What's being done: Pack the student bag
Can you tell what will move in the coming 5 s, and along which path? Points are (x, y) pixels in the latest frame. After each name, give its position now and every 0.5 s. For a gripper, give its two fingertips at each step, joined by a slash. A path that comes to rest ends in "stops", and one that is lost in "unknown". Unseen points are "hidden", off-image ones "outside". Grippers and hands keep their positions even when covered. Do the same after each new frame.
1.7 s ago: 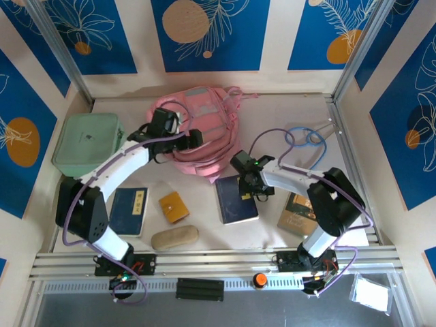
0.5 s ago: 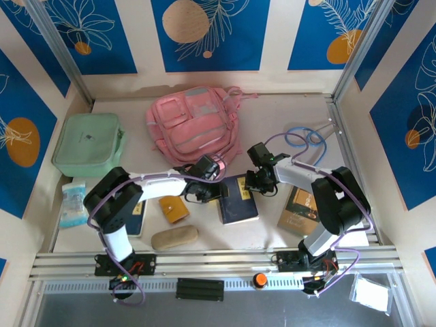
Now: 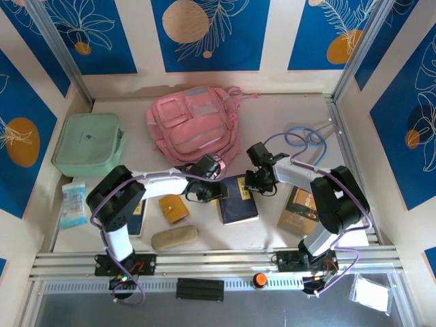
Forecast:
navy book with yellow label: (236, 199) (243, 198) (248, 196) (244, 191) (233, 165) (218, 123) (219, 111) (227, 113) (237, 118) (249, 125) (260, 133)
robot's left gripper: (218, 199)/(225, 197) (225, 199)/(230, 198) (232, 193)/(236, 191) (235, 188)/(237, 187) (225, 162)/(226, 161) (204, 121)/(205, 120) (207, 112)/(208, 111) (208, 112)/(208, 111) (200, 126)/(206, 119) (187, 136)/(202, 137) (196, 141)/(210, 150)
robot's right gripper: (250, 188)/(254, 189) (255, 187)/(258, 188) (258, 188)/(261, 189) (256, 189)/(259, 190) (256, 167)/(267, 175) (244, 140)/(252, 153) (231, 128)/(234, 143) (226, 118)/(226, 126) (235, 124)/(235, 125) (260, 134)/(261, 135) (265, 139)/(266, 141)

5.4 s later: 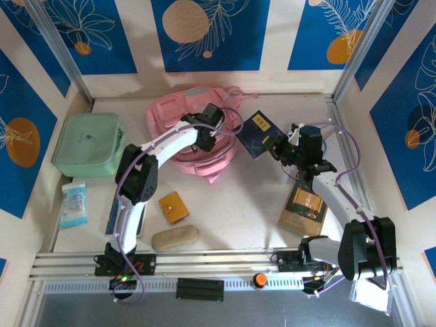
pink backpack: (196, 131) (197, 133) (203, 138) (207, 140) (209, 141) (210, 141) (207, 140) (203, 139) (200, 139) (198, 138) (197, 138)
navy book with yellow label: (260, 135) (270, 140) (251, 150) (229, 139) hidden hidden (208, 128) hidden hidden hidden hidden
brown paperback book: (304, 211) (304, 211) (304, 211) (304, 211) (304, 211) (304, 211) (304, 211) (304, 211) (304, 211) (304, 211) (285, 197)
robot's left gripper: (200, 141)/(205, 145) (201, 129)/(201, 130) (208, 124)/(209, 124) (212, 121)/(212, 122) (212, 121)/(213, 121) (209, 119)/(210, 119) (205, 119)/(205, 119) (190, 133)/(201, 135) (183, 135)/(205, 137) (186, 136)/(207, 137) (192, 138)/(212, 139)
robot's right gripper: (265, 141)/(266, 143) (275, 148)/(276, 149) (258, 159)/(258, 160) (236, 143)/(237, 144) (220, 136)/(220, 138) (215, 131)/(218, 136) (218, 140)/(226, 152) (237, 148)/(250, 158) (279, 166)/(295, 179) (287, 178)/(301, 194) (271, 173)/(282, 189)

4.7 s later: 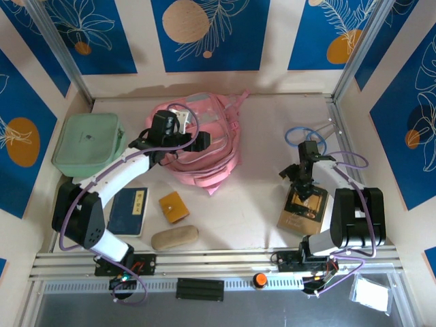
brown paperback book: (303, 210) (273, 188) (270, 185) (270, 185) (268, 185) (263, 183) (262, 180) (263, 172) (262, 170) (245, 170) (244, 170)
robot's left gripper: (187, 136)/(207, 138) (205, 142)/(225, 143) (235, 160)/(255, 161) (245, 172)/(263, 173) (246, 176)/(259, 177) (243, 179)/(255, 179) (244, 178)/(256, 177) (251, 161)/(258, 159) (249, 160)/(255, 158) (232, 165)/(239, 163) (223, 164)/(231, 164)
robot's right gripper: (285, 180)/(298, 196) (259, 161)/(268, 176) (282, 162)/(292, 176) (290, 181)/(297, 187) (287, 184)/(291, 188) (280, 183)/(283, 186) (278, 182)/(281, 185) (273, 176)/(275, 179) (270, 174)/(272, 177) (259, 171)/(261, 174) (257, 171)/(258, 173)

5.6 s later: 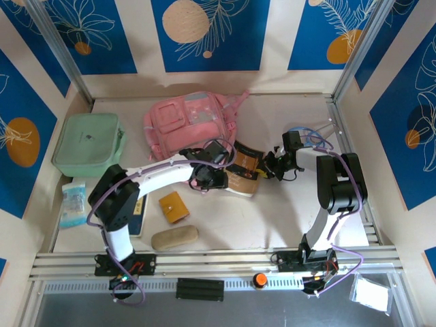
brown paperback book: (243, 170) (244, 169) (245, 169) (244, 162) (229, 138) (211, 118) (202, 109) (200, 107) (200, 109) (215, 119) (231, 125)
robot's left gripper: (213, 186)/(223, 185) (219, 185)/(229, 184) (225, 180)/(233, 180) (229, 172)/(232, 172) (215, 141)/(217, 140) (202, 129)/(204, 126) (203, 123)/(204, 120) (201, 123)/(203, 121) (200, 123)/(201, 121) (187, 133)/(201, 122) (183, 142)/(206, 148)
robot's right gripper: (257, 171)/(258, 173) (257, 171)/(258, 173) (257, 171)/(258, 173) (258, 170)/(259, 171) (255, 147)/(262, 155) (227, 134)/(232, 150) (214, 117)/(215, 136) (211, 110)/(210, 129) (212, 118)/(211, 124) (228, 126)/(228, 129) (255, 135)/(256, 137)

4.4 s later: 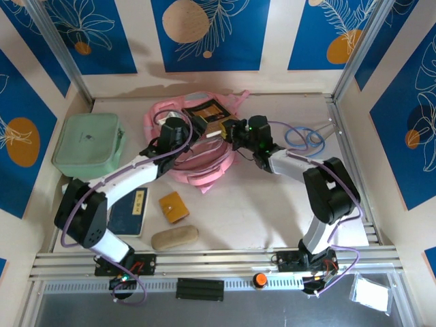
pink backpack: (192, 138) (192, 138) (192, 138) (192, 138) (192, 138) (194, 139) (202, 142) stops
brown paperback book: (211, 118) (228, 124) (244, 130) (261, 136) (264, 136) (268, 142) (240, 149) (222, 140) (205, 127) hidden hidden
robot's left gripper: (193, 132)/(202, 122) (181, 141)/(204, 144) (190, 150)/(202, 160) (189, 148)/(200, 158) (195, 152)/(197, 154) (191, 130)/(192, 130) (203, 126)/(204, 126) (208, 126)/(208, 126) (208, 125)/(208, 125) (208, 126)/(209, 126) (199, 137)/(215, 141)
robot's right gripper: (222, 124)/(222, 126) (251, 133)/(252, 135) (268, 139)/(270, 141) (270, 143)/(272, 145) (272, 143)/(274, 145) (276, 150)/(278, 152) (252, 154)/(253, 156) (236, 147)/(237, 149) (216, 136)/(218, 140) (227, 137)/(234, 151) (256, 150)/(268, 164)

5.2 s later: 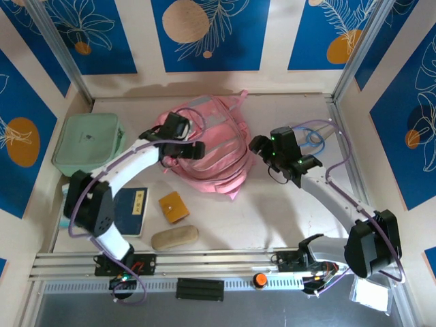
dark teal book with yellow label: (127, 211) (127, 211) (135, 203) (153, 183) (152, 183) (152, 183) (152, 183) (155, 181) (158, 177) (161, 168) (162, 151)
mustard yellow wallet: (174, 207) (174, 207) (177, 206) (184, 204) stops
robot's left gripper: (180, 150)/(200, 151) (132, 201)/(156, 193) (142, 206)/(162, 194) (162, 181)/(177, 166) (132, 187)/(147, 171) (135, 193)/(146, 183) (137, 196)/(149, 187) (140, 195)/(150, 185) (145, 187)/(152, 180) (153, 182)/(156, 176) (147, 179)/(149, 177)
robot's right gripper: (255, 145)/(270, 157) (235, 143)/(252, 151) (231, 142)/(248, 150) (219, 145)/(236, 150) (177, 168)/(187, 166) (165, 181)/(172, 178) (167, 185)/(173, 183) (167, 185)/(173, 183) (173, 180)/(176, 179) stops

